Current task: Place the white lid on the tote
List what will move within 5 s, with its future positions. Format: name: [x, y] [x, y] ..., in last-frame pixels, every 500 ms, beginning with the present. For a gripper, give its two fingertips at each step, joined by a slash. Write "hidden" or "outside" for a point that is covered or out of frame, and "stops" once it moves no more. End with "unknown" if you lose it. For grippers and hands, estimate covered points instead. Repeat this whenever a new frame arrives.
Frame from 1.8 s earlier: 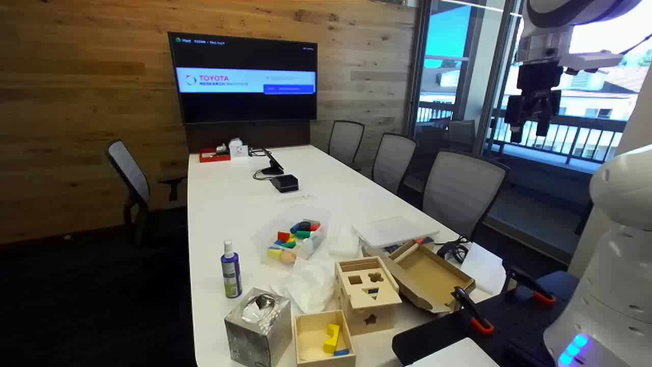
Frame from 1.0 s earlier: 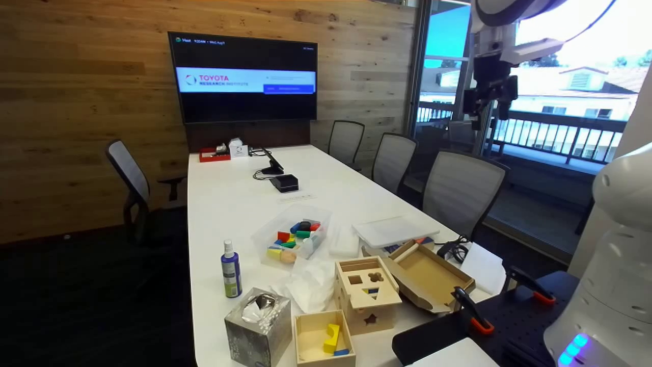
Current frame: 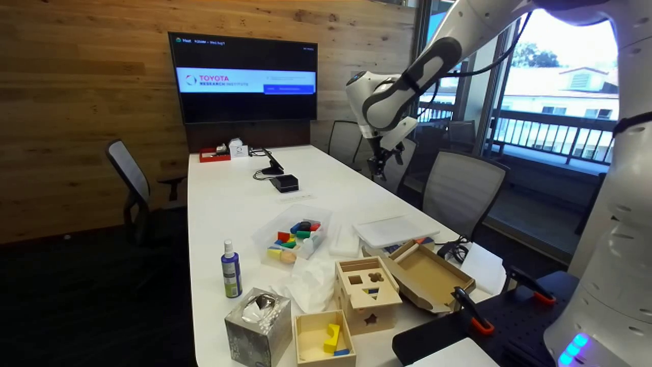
white plastic lid: [394, 230] [394, 230] [394, 230] [394, 230] [394, 230] [396, 229] [396, 225] [379, 214] [358, 199] [336, 194] [313, 195]
gripper: [399, 165]/[384, 180] [377, 197]/[363, 212] [367, 223]/[352, 237] [373, 221]/[358, 235] [379, 229]/[365, 243] [377, 233]/[369, 241] [373, 224]/[368, 228] [364, 190]/[362, 192] [342, 176]/[342, 177] [319, 175]/[318, 176] [297, 178]/[297, 179]

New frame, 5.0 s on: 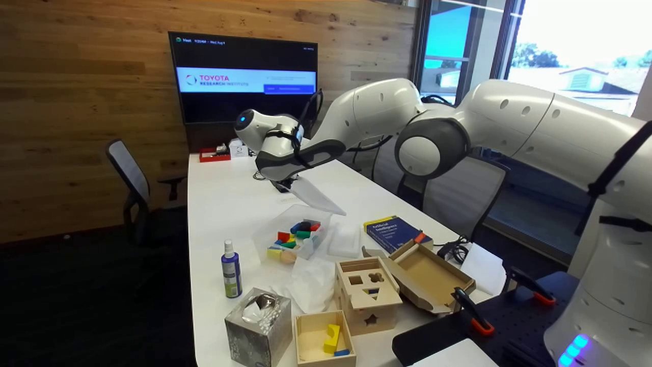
white plastic lid: [313, 195] [301, 194] [295, 195] [294, 196] [291, 197] [289, 199] [288, 202] [288, 205] [288, 211] [287, 215] [293, 223]
clear plastic tote with colored blocks: [292, 238] [292, 237] [290, 238] [289, 238] [288, 240] [286, 241] [285, 242] [283, 244] [282, 246] [281, 250] [280, 253]
gripper: [297, 178]/[297, 179] [288, 179]/[287, 181] [285, 181]/[284, 182] [283, 182]/[282, 183] [282, 185]/[282, 186] [279, 187]/[279, 188] [276, 193]/[275, 194] [283, 200]/[283, 201] [286, 211]/[286, 211] [285, 214]/[285, 215] [287, 222]/[285, 225]

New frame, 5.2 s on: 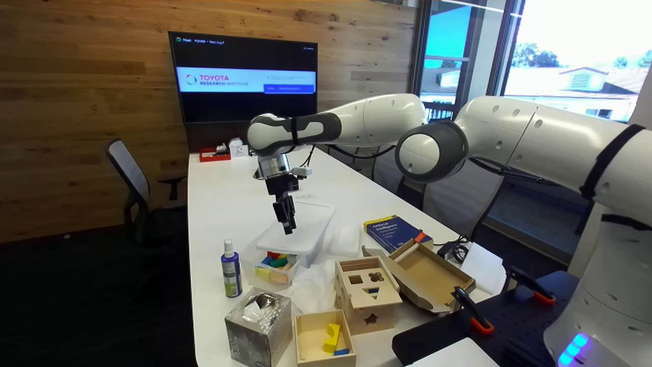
gripper: [292, 229]/[288, 233] [300, 233]/[295, 237] [305, 229]/[303, 232] [301, 235]/[302, 240] [298, 240]/[300, 244] [298, 244]/[301, 248] [296, 247]/[300, 251] [292, 251]/[297, 254] [290, 252]/[296, 255] [287, 253]/[294, 256] [282, 252]/[290, 256]

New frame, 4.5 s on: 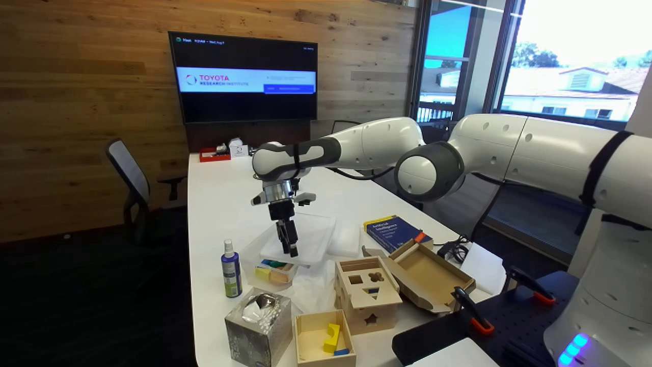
gripper: [287, 253]/[294, 256] [282, 252]/[290, 256] [280, 252]/[289, 256] [280, 252]/[289, 256] [279, 252]/[289, 256] [279, 254]/[290, 258] [274, 252]/[290, 256] [270, 251]/[289, 255] [264, 250]/[284, 255] [258, 250]/[280, 255] [254, 249]/[277, 255]

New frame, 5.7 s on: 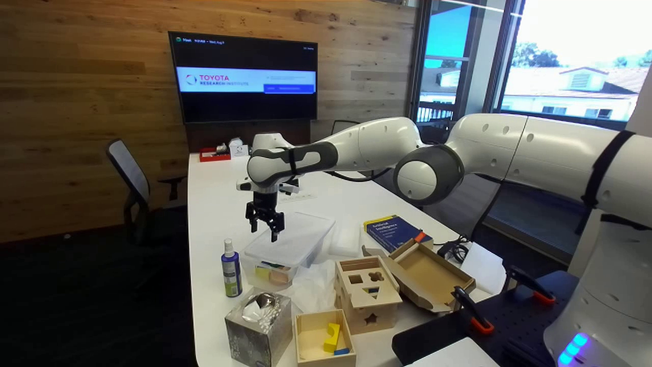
gripper: [254, 232]/[273, 241] [285, 221]/[296, 232] [306, 210]/[309, 223] [319, 198]/[317, 211] [349, 208]/[346, 219] [351, 214]/[349, 226] [339, 212]/[339, 224] [328, 213]/[330, 225] [323, 214]/[327, 226] [327, 215]/[326, 225] [327, 221]/[324, 229]

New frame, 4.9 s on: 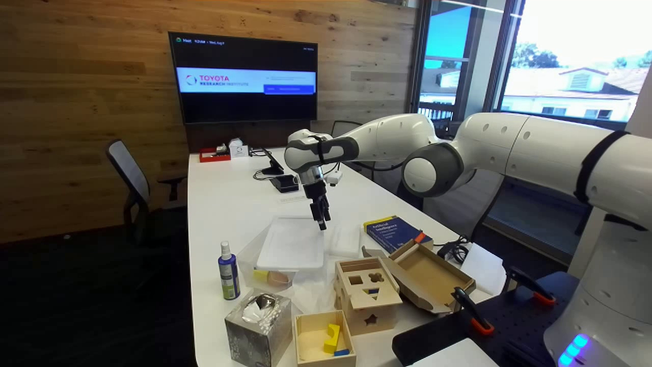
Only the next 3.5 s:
white plastic lid: [291, 243] [291, 243] [279, 242] stops
gripper: [327, 220]/[324, 228] [326, 228]/[322, 235] [319, 238]/[314, 246] [310, 241]/[305, 249] [304, 236]/[298, 244] [285, 236]/[281, 245] [270, 262]/[266, 277] [270, 260]/[265, 277]

